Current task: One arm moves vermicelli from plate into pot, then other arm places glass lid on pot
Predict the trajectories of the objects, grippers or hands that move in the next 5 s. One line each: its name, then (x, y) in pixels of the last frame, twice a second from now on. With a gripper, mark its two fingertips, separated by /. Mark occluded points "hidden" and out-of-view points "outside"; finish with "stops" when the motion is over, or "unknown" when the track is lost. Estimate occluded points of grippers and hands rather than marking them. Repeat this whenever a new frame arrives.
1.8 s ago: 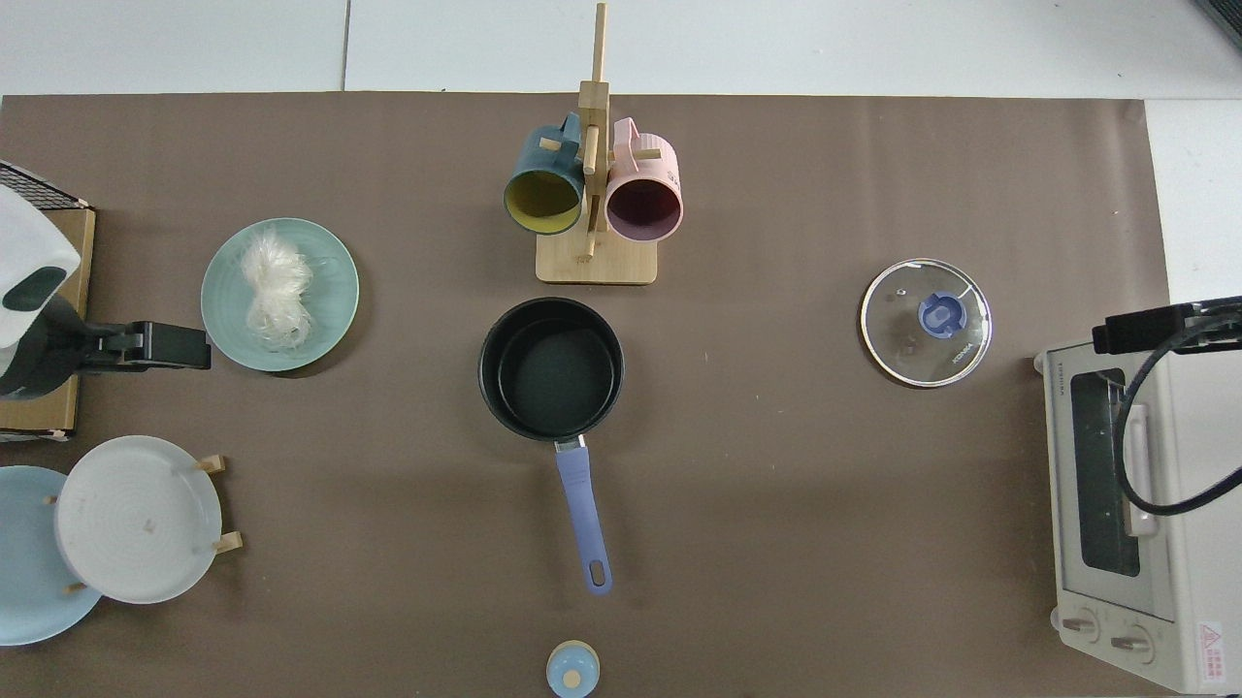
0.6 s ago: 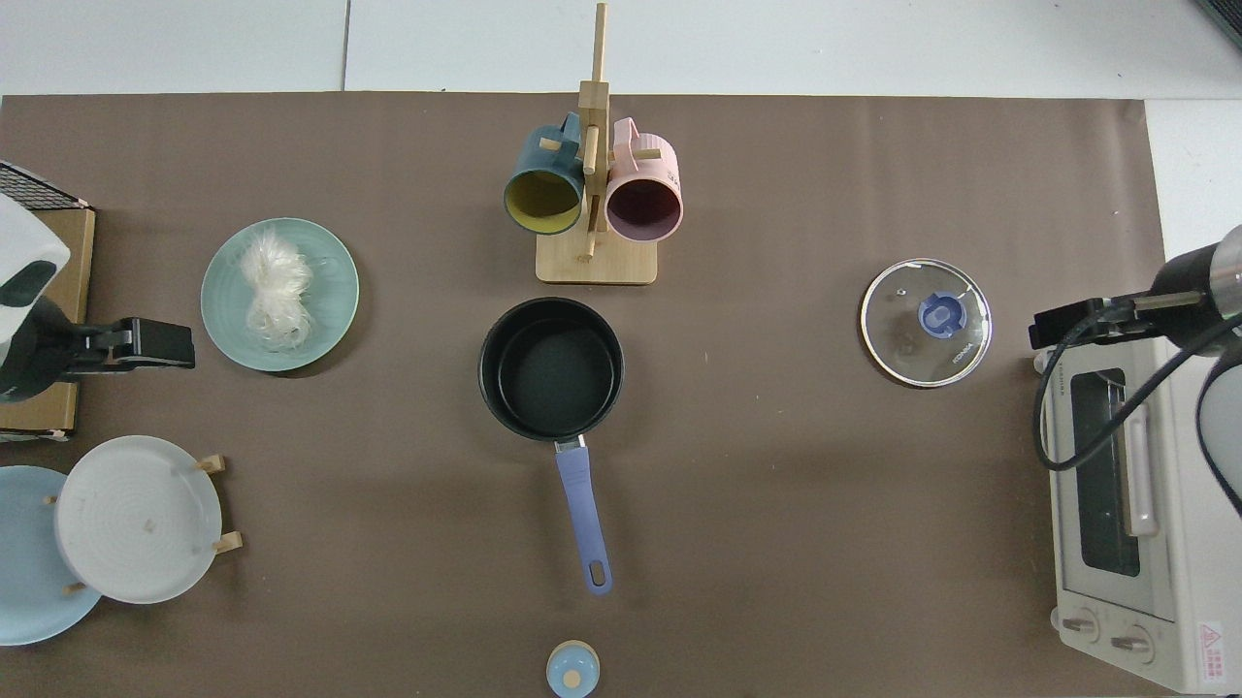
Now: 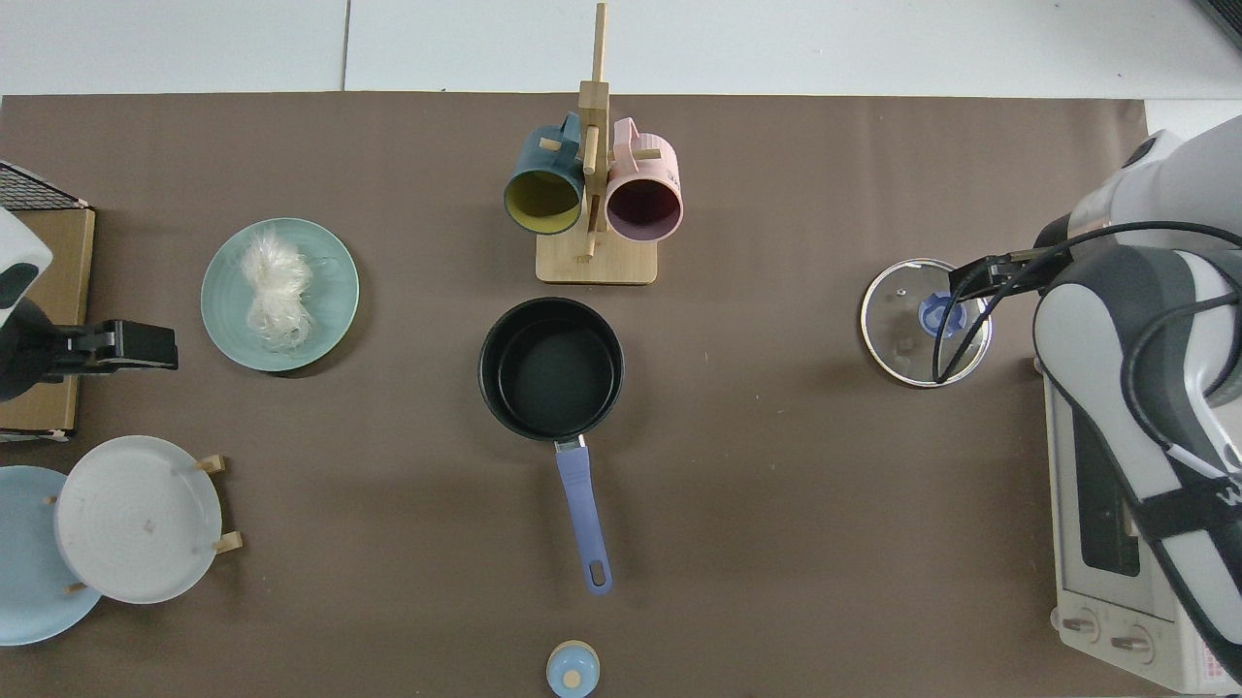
white vermicelli bundle: (277, 291) (277, 291) (277, 291) (277, 291) (277, 291) (277, 291) (277, 291) (277, 292) (279, 297) (280, 292) (340, 310)
glass lid with blue knob: (926, 322) (926, 322) (926, 322) (926, 322) (926, 322) (929, 322) (945, 304) (968, 291) (1004, 301) (1038, 329) (1044, 369)
robot's left gripper: (170, 359)/(63, 372) (181, 357)/(75, 369) (184, 358)/(78, 369) (186, 358)/(79, 369) (186, 358)/(79, 369) (197, 319)/(101, 330) (263, 267)/(188, 283) (301, 266)/(237, 289) (312, 276)/(257, 296) (291, 270)/(262, 285) (343, 271)/(311, 289)
robot's right gripper: (1039, 288)/(959, 296) (994, 300)/(922, 307) (973, 306)/(906, 315) (968, 308)/(903, 319) (967, 312)/(905, 323) (951, 318)/(917, 325) (955, 302)/(924, 309) (993, 284)/(959, 292) (1027, 296)/(989, 305) (1078, 327)/(1036, 338) (1066, 364)/(1025, 375)

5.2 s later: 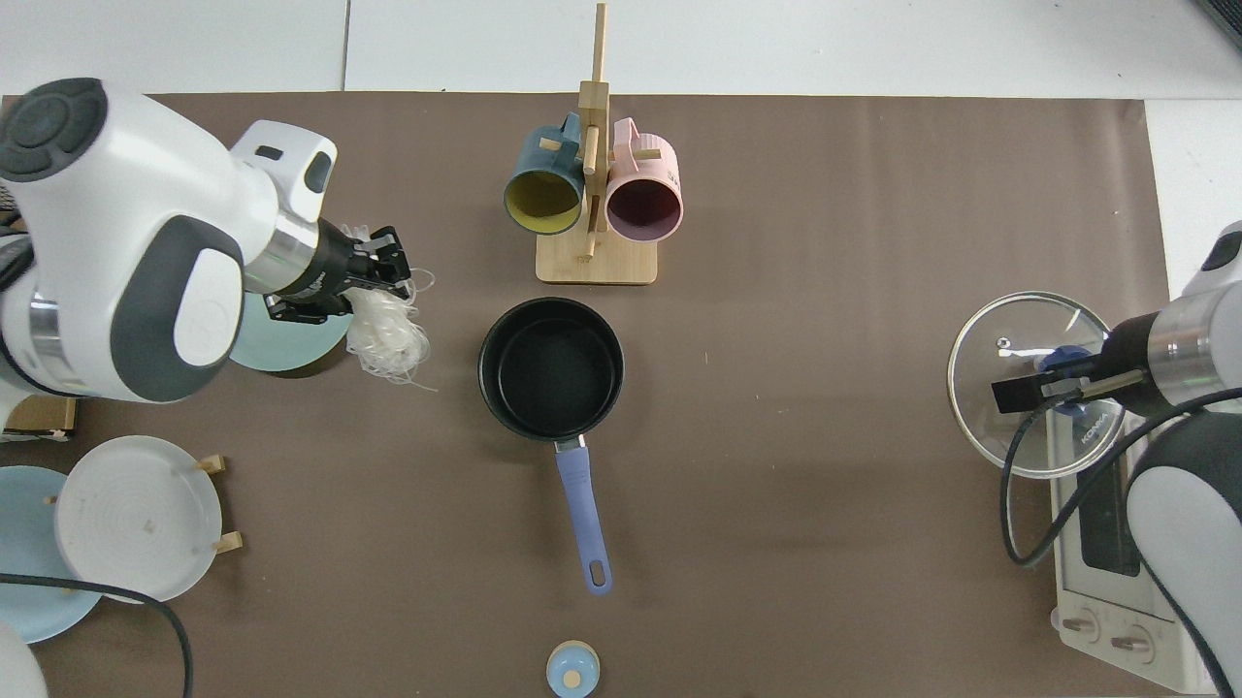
white vermicelli bundle: (386, 330) (538, 396) (567, 411) (563, 400) (556, 385) (553, 380) (553, 380) (553, 380) hidden hidden hidden
glass lid with blue knob: (1038, 384) (1023, 388) (1023, 386) (1006, 383) (926, 362) (794, 365) (665, 377) (589, 374) (555, 370) stops
robot's left gripper: (411, 294)/(378, 311) (555, 357)/(522, 370) (586, 372)/(556, 384) (580, 372)/(549, 384) (546, 328)/(475, 356) (365, 301)/(276, 325) (166, 327)/(68, 341) (248, 324)/(150, 326) (246, 325)/(149, 327) (235, 323)/(137, 327) (236, 323)/(138, 326)
robot's right gripper: (1062, 381)/(1021, 391) (1048, 384)/(1007, 395) (1048, 382)/(1007, 393) (1037, 382)/(997, 392) (952, 355)/(915, 362) (820, 363)/(783, 364) (692, 377)/(654, 375) (616, 365)/(580, 360) (575, 370)/(540, 365) stops

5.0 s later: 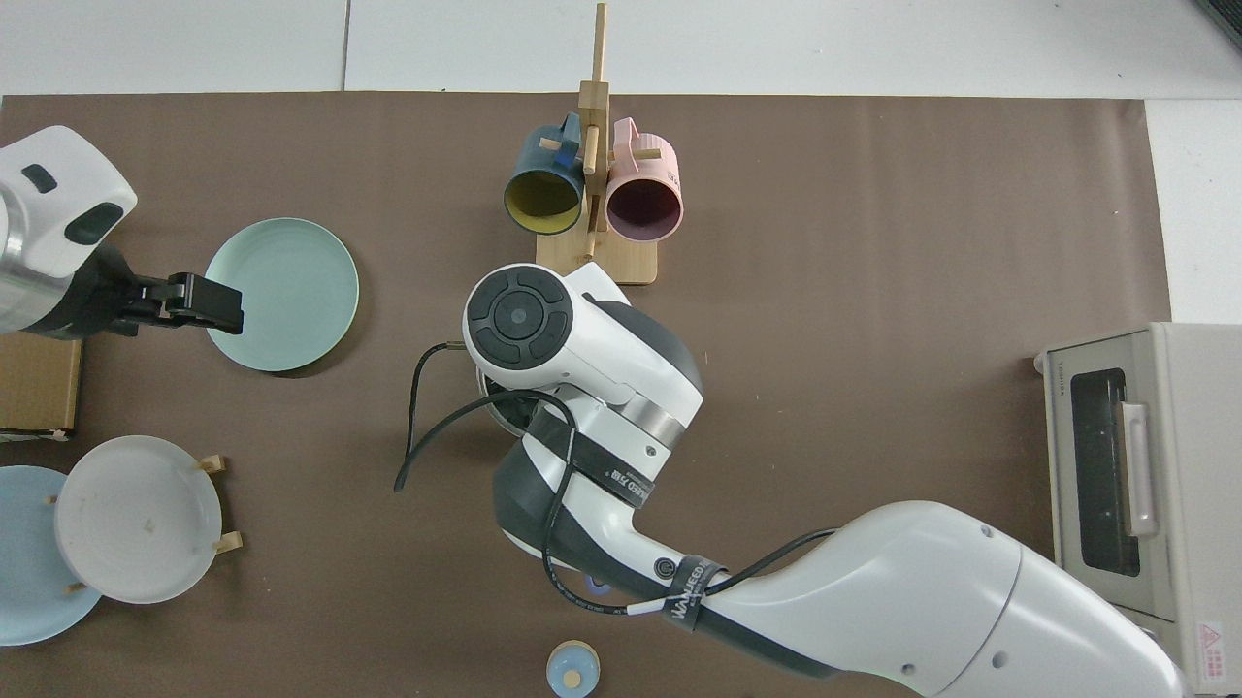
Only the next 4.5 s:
robot's right gripper: (569, 370)/(535, 366) (569, 370)/(534, 367) (571, 373)/(537, 369) (571, 372)/(537, 368) (594, 368)/(524, 360) (579, 367)/(501, 360) (630, 318)/(544, 311) (804, 251)/(714, 250) (986, 212)/(893, 213) (1145, 231)/(1043, 238)

